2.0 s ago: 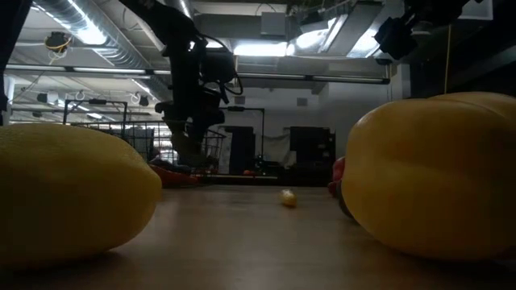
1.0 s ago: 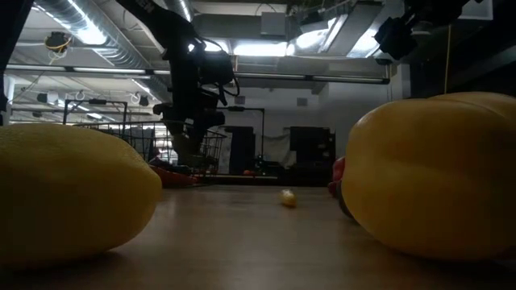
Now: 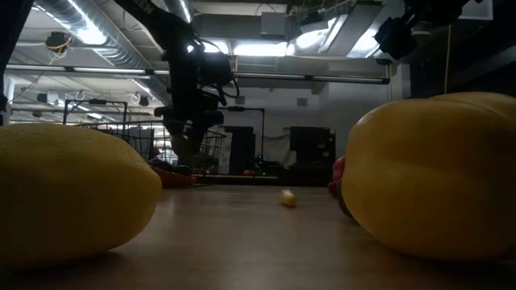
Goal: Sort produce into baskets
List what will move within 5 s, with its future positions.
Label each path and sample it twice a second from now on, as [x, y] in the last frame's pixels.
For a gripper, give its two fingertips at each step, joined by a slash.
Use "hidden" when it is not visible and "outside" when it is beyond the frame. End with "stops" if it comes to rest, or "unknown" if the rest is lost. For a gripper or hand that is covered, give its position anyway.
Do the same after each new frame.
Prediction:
green bumpy gourd: [189, 154] [186, 155] [188, 155] [187, 160] [185, 171] stops
robot's left gripper: [183, 149]/[196, 154] [182, 155]/[199, 153] [182, 156]/[198, 154] [184, 155]/[200, 153] [177, 156]/[203, 153] [177, 156]/[205, 153] [178, 154]/[204, 151] [188, 119]/[213, 109] [231, 85]/[250, 63] [260, 80]/[282, 40] [254, 149]/[302, 111]
robot's right gripper: outside/[386, 44] outside/[386, 44] outside/[386, 44] outside/[386, 44] outside/[386, 44] outside/[411, 26] outside/[390, 47] [427, 5]/[383, 49] [417, 3]/[376, 45] stops

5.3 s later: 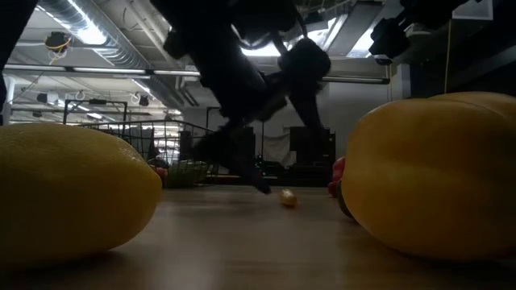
small yellow corn: [288, 198] [288, 198] [288, 198] [288, 198] [288, 198] [290, 198] [290, 197] [284, 156] [258, 119] [227, 121] [214, 128]
robot's left gripper: [269, 191]/[326, 154] [271, 203]/[327, 168] [264, 204]/[305, 182] [264, 213]/[298, 196] [271, 218]/[296, 206] [281, 215]/[292, 210] [290, 209]/[299, 205] [285, 154]/[291, 150] [259, 110]/[263, 107] [221, 124]/[225, 123] [216, 126]/[221, 124]

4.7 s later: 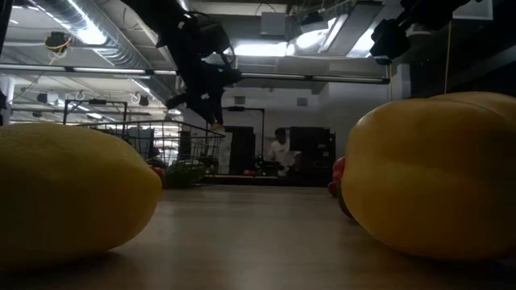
small yellow corn: [217, 127] [212, 128] [191, 147] hidden hidden hidden hidden hidden hidden hidden hidden
robot's left gripper: [217, 126]/[221, 125] [212, 127]/[216, 125] [194, 136]/[199, 136] [183, 146]/[192, 145] [183, 146]/[192, 145] [183, 146]/[192, 145] [183, 146]/[192, 145] [184, 146]/[193, 145] [188, 145]/[198, 143] stops
robot's right gripper: [416, 8]/[376, 48] [416, 8]/[376, 48] [416, 8]/[376, 48] [416, 8]/[376, 48] [438, 27]/[394, 66] [501, 30]/[440, 78] outside/[458, 101] [423, 116]/[389, 123] [364, 151]/[359, 154] [349, 176]/[354, 170] [352, 191]/[357, 179]

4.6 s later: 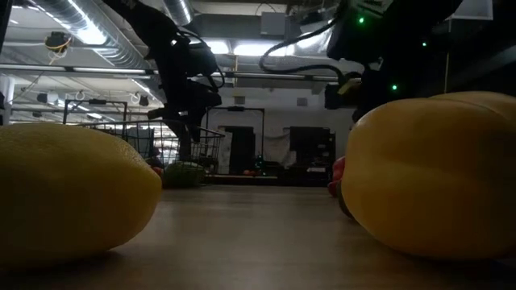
small red and white radish: [336, 188] [336, 188] [337, 189] [338, 191] [339, 192] [339, 193] [339, 193] [339, 191] [329, 184] [318, 175] [306, 166]
robot's left gripper: [188, 145]/[197, 144] [188, 145]/[198, 143] [188, 145]/[198, 143] [188, 145]/[198, 143] [189, 145]/[198, 143] [189, 145]/[198, 143] [188, 145]/[198, 143] [189, 145]/[198, 143] [189, 145]/[198, 143] [189, 145]/[198, 143] [199, 125]/[208, 123]
robot's right gripper: [350, 181]/[355, 174] [352, 191]/[357, 180] [354, 195]/[358, 185] [358, 195]/[359, 191] [360, 195]/[360, 194] [361, 196]/[361, 194] [361, 197]/[353, 187] [349, 193]/[339, 182] [345, 194]/[337, 186] [345, 193]/[337, 188] [319, 175]/[316, 173]

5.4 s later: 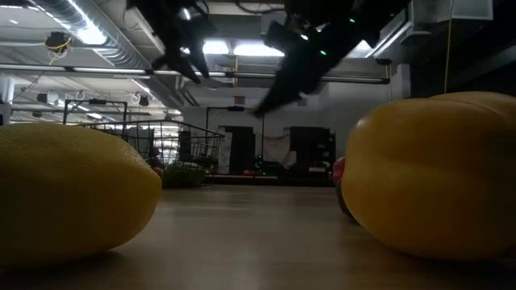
small red and white radish: [256, 111] [228, 65] [201, 101] [197, 122] [197, 122] [197, 144] [197, 161] stops
robot's left gripper: [200, 83]/[209, 78] [191, 63]/[199, 57] [191, 63]/[199, 57] [190, 64]/[198, 58] [187, 66]/[195, 61] [187, 66]/[195, 61] [187, 66]/[195, 61] [189, 65]/[197, 59] [195, 60]/[201, 54] [197, 56]/[204, 50] [197, 57]/[204, 50]
robot's right gripper: [257, 109]/[258, 109] [233, 61]/[237, 63] [201, 94]/[205, 94] [198, 117]/[201, 117] [197, 117]/[202, 116] [196, 117]/[203, 117] [223, 102]/[228, 102] [307, 83]/[309, 88] [372, 102]/[367, 107] [391, 159]/[385, 158] [387, 179]/[382, 177]

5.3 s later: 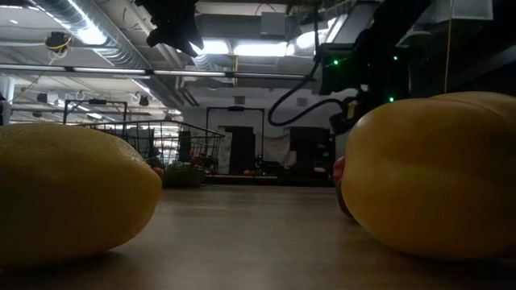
red strawberry: hidden hidden hidden hidden hidden hidden [234, 84] [220, 100] [200, 124] [184, 145] [170, 167]
robot's right gripper: [388, 191]/[384, 187] [385, 197]/[381, 193] [381, 191]/[379, 189] [379, 190]/[379, 190] [374, 187]/[374, 187] [305, 139]/[305, 139] [229, 63]/[229, 63] [219, 80]/[219, 80] [197, 108]/[197, 108] [194, 111]/[196, 112] [192, 112]/[197, 113]

